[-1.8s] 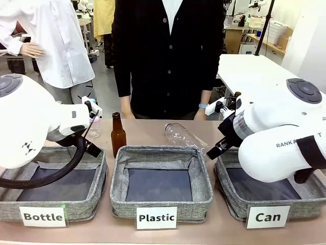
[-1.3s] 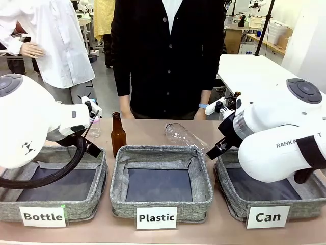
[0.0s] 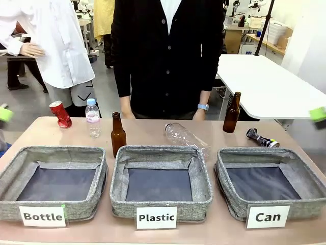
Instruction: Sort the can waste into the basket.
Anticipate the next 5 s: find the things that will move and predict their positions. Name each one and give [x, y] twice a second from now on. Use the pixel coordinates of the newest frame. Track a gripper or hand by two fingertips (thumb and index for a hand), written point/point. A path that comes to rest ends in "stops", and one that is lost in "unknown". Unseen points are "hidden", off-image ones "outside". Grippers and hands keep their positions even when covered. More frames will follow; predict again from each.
brown glass bottle: [119, 138] [119, 138] [119, 138] [119, 138] [119, 136] [122, 118] [100, 116] [55, 168] [58, 180] [61, 180] [62, 182]
hand on the left: [134, 120]/[130, 128] [135, 120]/[130, 128] [148, 107]/[147, 113] [133, 119]/[113, 126] [130, 134]/[112, 139] [123, 112]/[122, 127] [104, 108]/[91, 119] [73, 155]/[46, 168] [80, 158]/[47, 173] [136, 99]/[132, 108] [143, 120]/[139, 128]
hand on the right: [193, 121]/[197, 129] [193, 121]/[197, 129] [193, 121]/[197, 129] [192, 121]/[196, 128] [192, 120]/[196, 128] [192, 121]/[197, 129] [193, 121]/[197, 129] [193, 120]/[197, 128] [194, 120]/[198, 128] [199, 121]/[202, 129] [204, 121]/[207, 129]
robot's left gripper: [9, 118]/[7, 126] outside outside outside outside [12, 105]/[11, 112] [16, 115]/[16, 113] [3, 110]/[9, 110] outside outside outside
robot's right gripper: [314, 130]/[308, 118] outside outside outside stops

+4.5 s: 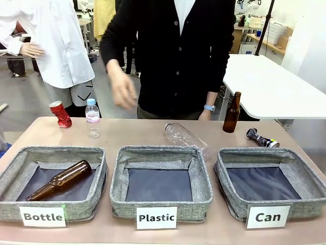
small plastic bottle with blue cap: [93, 118] [93, 118] [93, 118] [93, 118] [93, 118] [93, 118] [92, 119] [109, 111] [136, 104] [150, 120] [156, 154]
hand on the left: [136, 99]/[132, 108] [143, 120]/[139, 128] [131, 119]/[127, 127] [130, 119]/[126, 127] [130, 118]/[123, 123] [113, 108]/[91, 107] [101, 115]/[82, 117] [114, 111]/[103, 120] [138, 99]/[132, 114] [154, 115]/[144, 130] [165, 145]/[145, 157]
hand on the right: [199, 121]/[202, 129] [204, 121]/[207, 129] [186, 120]/[190, 128] [189, 121]/[193, 129] [192, 120]/[196, 128] [195, 121]/[199, 128] [197, 121]/[201, 129] [196, 121]/[200, 129] [195, 121]/[199, 129] [196, 120]/[200, 128] [198, 119]/[202, 126]
robot's left gripper: outside outside [1, 126]/[11, 121] [27, 119]/[27, 110] [45, 118]/[42, 109] [45, 118]/[43, 109] [50, 119]/[46, 111] outside outside [4, 115]/[5, 104] [34, 118]/[33, 109]

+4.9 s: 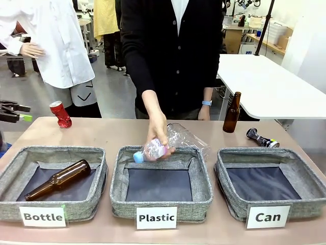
small plastic bottle with blue cap: [157, 149] [152, 174] [168, 198] [166, 196] [159, 186] [156, 181] stops
brown glass bottle: [232, 114] [232, 114] [232, 114] [232, 114] [232, 114] [232, 114] [232, 114] [232, 114] [232, 114] [232, 114] [207, 104]
crushed red can: [61, 115] [61, 115] [61, 115] [61, 115] [61, 115] [61, 115] [61, 115] [62, 116] [63, 114] [54, 105] [10, 128]
hand on the left: [165, 143]/[147, 154] [167, 153]/[140, 166] [160, 145]/[135, 161] [161, 104]/[158, 112] [136, 120]/[132, 127] [124, 120]/[121, 128] [132, 120]/[128, 128] [136, 120]/[132, 128] [145, 120]/[141, 128] [151, 120]/[147, 128] [151, 120]/[147, 127]
hand on the right: [198, 119]/[202, 127] [200, 119]/[203, 126] [198, 119]/[202, 127] [195, 120]/[199, 127] [188, 120]/[192, 128] [190, 119]/[194, 127] [191, 120]/[195, 128] [196, 119]/[201, 125] [218, 104]/[233, 107] [229, 109]/[235, 112] [203, 101]/[197, 103]
robot's left gripper: [30, 119]/[29, 109] [44, 119]/[43, 110] [52, 120]/[49, 112] [60, 121]/[57, 114] [62, 123]/[60, 116] [64, 119]/[63, 112] [66, 119]/[67, 112] [69, 116]/[70, 113] [71, 115]/[71, 113] [65, 105]/[66, 103] [6, 132]/[13, 127]

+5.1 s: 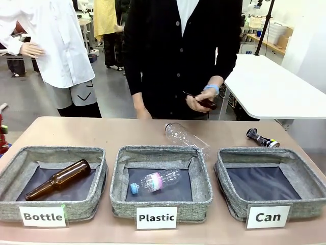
brown glass bottle: [201, 101] [183, 98] [168, 99] [137, 130] [106, 160] [83, 184] stops
crushed red can: [0, 134] [0, 140] [1, 138] hidden hidden hidden hidden [35, 115] [196, 129] [247, 166] [269, 166]
hand on the left: [151, 120]/[147, 127] [160, 105]/[160, 114] [166, 90]/[171, 108] [141, 118]/[136, 134] [116, 146]/[101, 159] [98, 164]/[76, 178] [135, 108]/[137, 114] [133, 119]/[129, 126] [119, 120]/[115, 128] [120, 121]/[116, 129] outside
hand on the right: [197, 99]/[188, 100] [176, 92]/[171, 96] [172, 90]/[168, 108] [182, 101]/[181, 115] [192, 111]/[194, 122] [200, 120]/[204, 127] [195, 121]/[199, 129] [186, 121]/[191, 129] [185, 121]/[190, 129] outside outside
robot's left gripper: outside/[5, 131] outside/[2, 132] [3, 130]/[10, 123] [15, 135]/[22, 126] outside outside outside [53, 126]/[57, 117] [200, 140]/[202, 131] [252, 179]/[255, 171] [275, 182]/[279, 175]

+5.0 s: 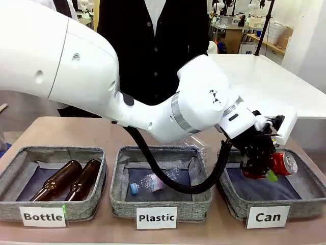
small plastic bottle with blue cap: [156, 181] [156, 181] [156, 181] [156, 181] [156, 181] [156, 181] [156, 181] [156, 181] [156, 174] [158, 170] [158, 171]
crushed red can: [269, 166] [257, 159] [259, 159] [260, 161] [273, 182] [283, 187] stops
large clear plastic bottle: [187, 140] [187, 140] [187, 140] [187, 139] [181, 135] hidden [176, 107] [176, 147] [167, 183] [165, 190] [165, 190]
hand on the right: outside outside outside [177, 134]/[180, 141] [181, 134]/[183, 142] outside [164, 106]/[171, 126] [161, 138]/[160, 152] [156, 138]/[160, 149] outside outside
robot's left gripper: [275, 182]/[279, 175] [265, 173]/[267, 166] [265, 173]/[265, 167] [266, 178]/[267, 157] [269, 177]/[270, 157] [278, 167]/[279, 145] [252, 148]/[255, 124] [307, 183]/[311, 151] [306, 176]/[310, 148] [309, 173]/[313, 145] [239, 127]/[239, 108]

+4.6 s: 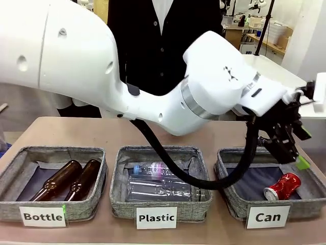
hand on the left: outside outside outside [118, 120]/[115, 129] [122, 120]/[118, 128] [127, 120]/[123, 128] [138, 120]/[133, 128] stops
hand on the right: outside outside outside [185, 121]/[189, 128] [187, 121]/[190, 128] [190, 121]/[193, 129] [198, 121]/[201, 129] stops
robot's left gripper: [305, 168]/[309, 140] [215, 117]/[215, 100] [87, 108]/[90, 110] outside/[9, 134] [0, 120]/[16, 132] stops
robot's right gripper: outside outside [292, 135]/[300, 104] [266, 149]/[267, 117] [265, 150]/[266, 117] [265, 150]/[266, 117] [264, 134]/[250, 113] [287, 118]/[261, 114] [292, 121]/[265, 119] [286, 127]/[262, 127] [273, 139]/[251, 139]

